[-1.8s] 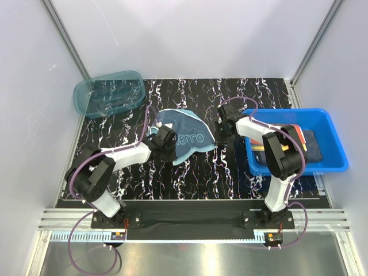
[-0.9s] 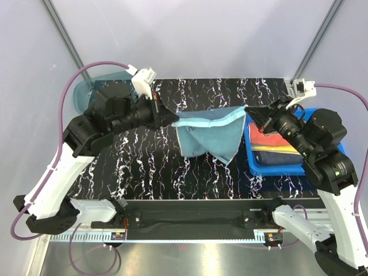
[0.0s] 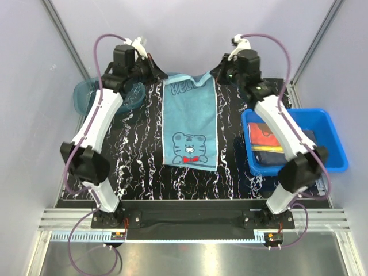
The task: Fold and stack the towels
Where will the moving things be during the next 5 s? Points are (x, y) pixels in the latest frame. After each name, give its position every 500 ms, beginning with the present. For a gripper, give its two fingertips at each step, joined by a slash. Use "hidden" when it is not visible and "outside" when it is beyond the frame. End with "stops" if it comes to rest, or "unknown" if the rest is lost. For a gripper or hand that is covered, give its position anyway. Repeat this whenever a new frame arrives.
blue tiger-print towel: (190, 123) (190, 114) (189, 127) (188, 132) (188, 136) stops
robot's left gripper: (167, 76)/(167, 76) (176, 78)/(176, 78) (169, 112)/(169, 112) (164, 135)/(164, 135) (159, 149)/(163, 148) (162, 148)/(166, 147) (163, 149)/(167, 148) (165, 151)/(167, 150) (165, 148)/(165, 148) stops
robot's right gripper: (212, 72)/(212, 72) (213, 71)/(213, 71) (218, 110)/(218, 110) (215, 134)/(215, 134) (215, 148)/(215, 148) (213, 149)/(217, 149) (214, 150)/(217, 150) (215, 151)/(217, 151) (215, 149)/(215, 149) (213, 147)/(216, 147) (213, 150)/(215, 151)

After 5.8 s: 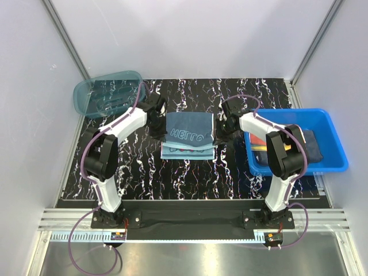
robot's left gripper: (165, 141)/(165, 141) (161, 146)/(161, 146) (163, 153)/(163, 153) (162, 158)/(162, 158) (162, 157)/(162, 157) (165, 159)/(165, 159) (163, 161)/(167, 160) (161, 125)/(166, 124) (159, 123)/(165, 124) (161, 120)/(166, 122) (164, 122)/(165, 122)
robot's right gripper: (214, 144)/(214, 144) (213, 147)/(213, 147) (212, 153)/(212, 153) (214, 155)/(214, 155) (215, 156)/(215, 156) (217, 155)/(217, 155) (219, 157)/(219, 157) (217, 154)/(221, 154) (204, 120)/(211, 118) (213, 122)/(216, 119) (212, 119)/(215, 116)

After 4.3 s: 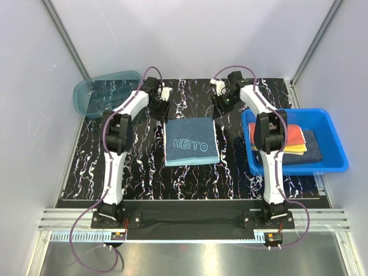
blue tiger-print towel: (191, 141) (191, 141) (191, 141) (191, 140) (190, 138) (190, 133) (191, 129) (191, 131) (191, 136) (190, 139) (191, 141)
robot's left gripper: (161, 121)/(167, 122) (163, 121)/(165, 122) (165, 121)/(166, 121) (167, 119)/(167, 119) (165, 116)/(165, 116) (164, 111)/(164, 111) (165, 106)/(165, 106) (162, 111)/(162, 111) (163, 121)/(163, 121) (161, 126)/(161, 126) (164, 140)/(164, 140)
robot's right gripper: (213, 119)/(217, 117) (212, 121)/(215, 119) (211, 119)/(214, 116) (214, 120)/(214, 120) (215, 118)/(215, 118) (216, 112)/(216, 112) (218, 109)/(218, 109) (218, 113)/(218, 113) (219, 123)/(219, 123) (217, 131)/(217, 131) (217, 138)/(217, 138)

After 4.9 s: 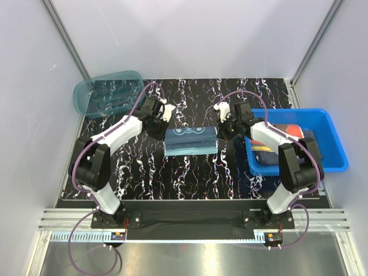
robot's left gripper: (164, 140)/(164, 140) (164, 144)/(164, 144) (163, 150)/(168, 152) (168, 143)/(174, 144) (164, 154)/(169, 154) (170, 147)/(175, 147) (166, 140)/(172, 140) (164, 160)/(168, 160) (158, 155)/(164, 154) (165, 154)/(170, 154) (164, 158)/(168, 157)
robot's right gripper: (218, 136)/(218, 136) (217, 142)/(217, 142) (219, 147)/(222, 145) (213, 140)/(215, 139) (216, 148)/(218, 148) (210, 151)/(211, 151) (209, 146)/(214, 147) (209, 141)/(219, 142) (209, 145)/(220, 146) (206, 145)/(215, 146) (208, 148)/(210, 148)

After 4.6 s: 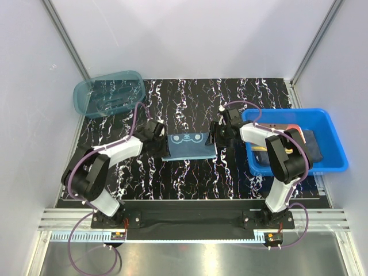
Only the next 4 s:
blue tiger-print towel: (190, 146) (196, 147) (202, 147) (218, 142) (250, 127) (267, 128) (275, 133) stops
robot's left gripper: (165, 156)/(170, 155) (163, 158)/(168, 157) (148, 127)/(157, 126) (143, 134)/(152, 135) (144, 134)/(153, 135) (145, 129)/(154, 130) (148, 125)/(157, 126) (149, 117)/(164, 119) (135, 108)/(155, 115)
robot's right gripper: (206, 145)/(215, 146) (209, 149)/(209, 149) (216, 152)/(216, 152) (238, 135)/(238, 135) (277, 121)/(277, 121) (293, 126)/(293, 126) (290, 126)/(301, 128) (282, 99)/(301, 107) (247, 103)/(261, 105)

